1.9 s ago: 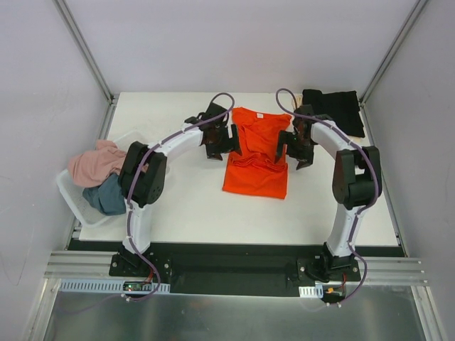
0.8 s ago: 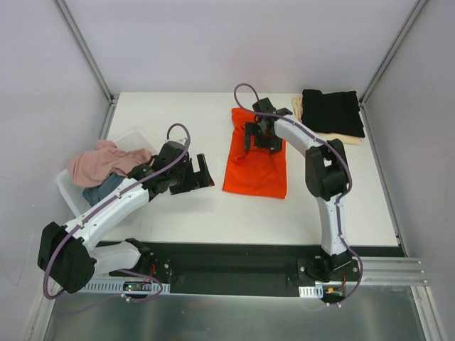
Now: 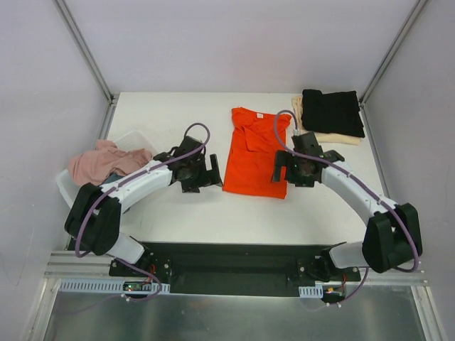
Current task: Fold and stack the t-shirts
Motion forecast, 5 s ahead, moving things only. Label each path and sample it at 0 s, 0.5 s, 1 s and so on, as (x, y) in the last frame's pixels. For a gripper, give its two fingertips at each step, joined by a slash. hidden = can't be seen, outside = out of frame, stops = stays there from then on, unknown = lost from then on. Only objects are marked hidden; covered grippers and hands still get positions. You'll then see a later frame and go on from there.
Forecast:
orange t-shirt: (257, 154) (257, 154) (257, 154) (254, 171) (250, 190) (248, 189) (248, 185) (247, 180) (247, 179) (248, 181) (252, 183)
robot's left gripper: (201, 190)/(223, 185) (220, 190)/(230, 187) (229, 188)/(229, 188) (225, 194)/(226, 194) (214, 213)/(214, 213) (213, 182)/(213, 182) (218, 161)/(219, 161) (221, 150)/(225, 150) (211, 153)/(234, 148) (223, 167)/(244, 162) (222, 184)/(243, 178)
robot's right gripper: (273, 181)/(296, 185) (277, 196)/(295, 205) (277, 193)/(287, 199) (277, 203)/(277, 203) (277, 231)/(277, 231) (280, 203)/(280, 203) (283, 182)/(283, 182) (281, 167)/(285, 170) (276, 157)/(293, 167) (253, 154)/(267, 164) (257, 159)/(273, 170)

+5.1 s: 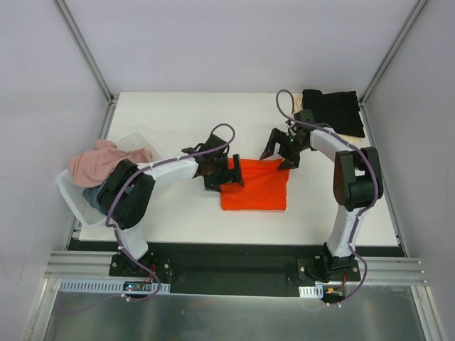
orange t-shirt: (255, 185) (255, 185) (255, 185) (255, 185) (252, 178) (265, 141) (293, 114) (301, 106) (309, 95) (313, 98) (320, 105)
robot's left gripper: (223, 189)/(244, 185) (204, 171)/(228, 167) (174, 185)/(199, 179) (175, 189)/(200, 183) (174, 189)/(199, 183) (172, 188)/(196, 181) (174, 186)/(198, 178) (174, 186)/(198, 177) (176, 182)/(200, 174) (177, 181)/(201, 173) (181, 179)/(204, 171)
robot's right gripper: (261, 159)/(279, 168) (299, 141)/(322, 149) (281, 173)/(303, 180) (270, 182)/(286, 186) (269, 176)/(270, 176) (279, 127)/(280, 127) (308, 101)/(309, 101) (312, 93)/(314, 92) (321, 78)/(323, 78) (330, 83)/(332, 83) (342, 98)/(344, 98)

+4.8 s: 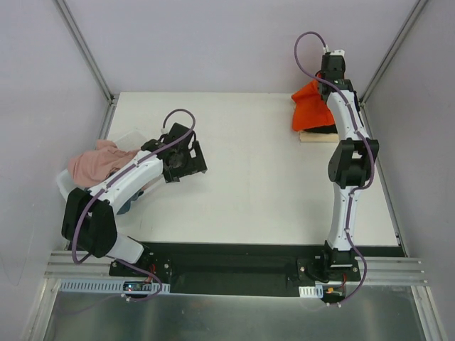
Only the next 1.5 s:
orange t-shirt: (317, 105) (326, 105) stops
robot's left gripper: (180, 179)/(204, 171) (183, 177)/(206, 169) (185, 176)/(208, 169) (184, 157)/(209, 151)
robot's right gripper: (336, 93)/(338, 93) (350, 98)/(354, 99) (339, 99)/(361, 103) (347, 100)/(373, 107)

